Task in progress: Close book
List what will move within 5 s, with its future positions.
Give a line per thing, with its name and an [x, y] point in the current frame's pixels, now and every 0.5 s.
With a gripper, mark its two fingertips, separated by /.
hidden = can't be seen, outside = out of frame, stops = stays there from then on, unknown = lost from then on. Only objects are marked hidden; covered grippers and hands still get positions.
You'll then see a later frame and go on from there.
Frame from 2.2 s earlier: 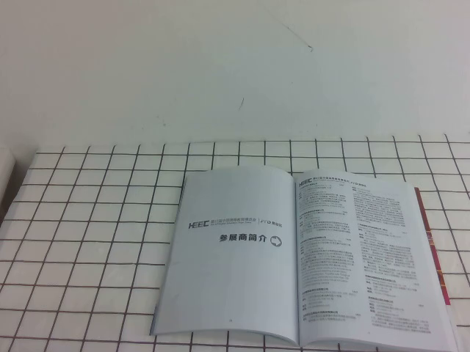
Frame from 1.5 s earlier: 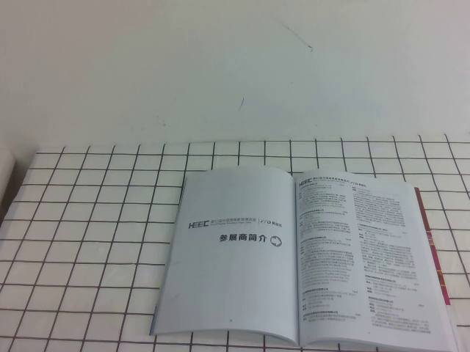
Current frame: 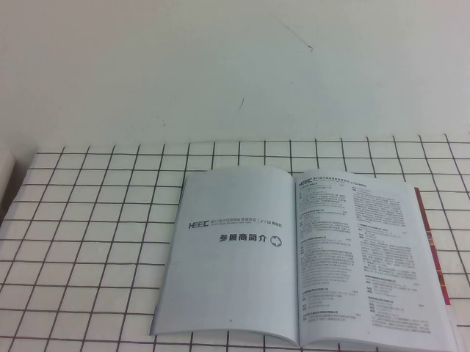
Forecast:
white catalogue book: [303, 257] [303, 257] [303, 257] [303, 257] [303, 257] [303, 257] [303, 257] [303, 257] [303, 257] [308, 258] [322, 253]
left gripper: outside outside outside outside outside [32, 217]/[28, 201] [111, 233]/[110, 220] [128, 223]/[122, 205] [149, 247]/[138, 224] [163, 250]/[150, 229] [201, 230]/[193, 215]
right gripper: outside outside outside outside outside [448, 234]/[446, 219] [379, 223]/[373, 208] [322, 256]/[307, 240] [304, 261]/[296, 250] [311, 273]/[304, 263] [314, 274]/[306, 265]

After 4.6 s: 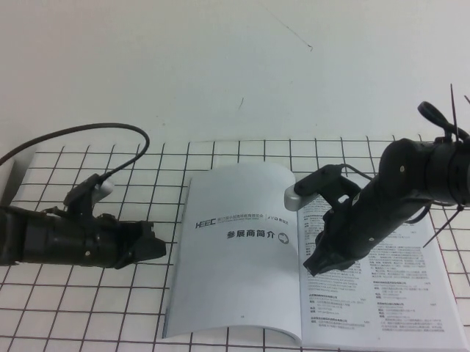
white catalogue book: [309, 258] [325, 251] [343, 246] [362, 252] [372, 263] stops
left gripper: [165, 249]/[153, 230] [210, 225]/[203, 212] [254, 199]/[249, 189] [274, 166]/[268, 151] [247, 150]/[252, 137] [189, 207]/[191, 194] [131, 263]/[131, 251] [117, 311]/[116, 299] [55, 306]/[51, 296] [13, 339]/[10, 333] outside
right gripper: [312, 274]/[305, 265] [315, 274]/[307, 265] [323, 256]/[315, 244] [342, 202]/[334, 180] outside outside outside outside outside outside outside

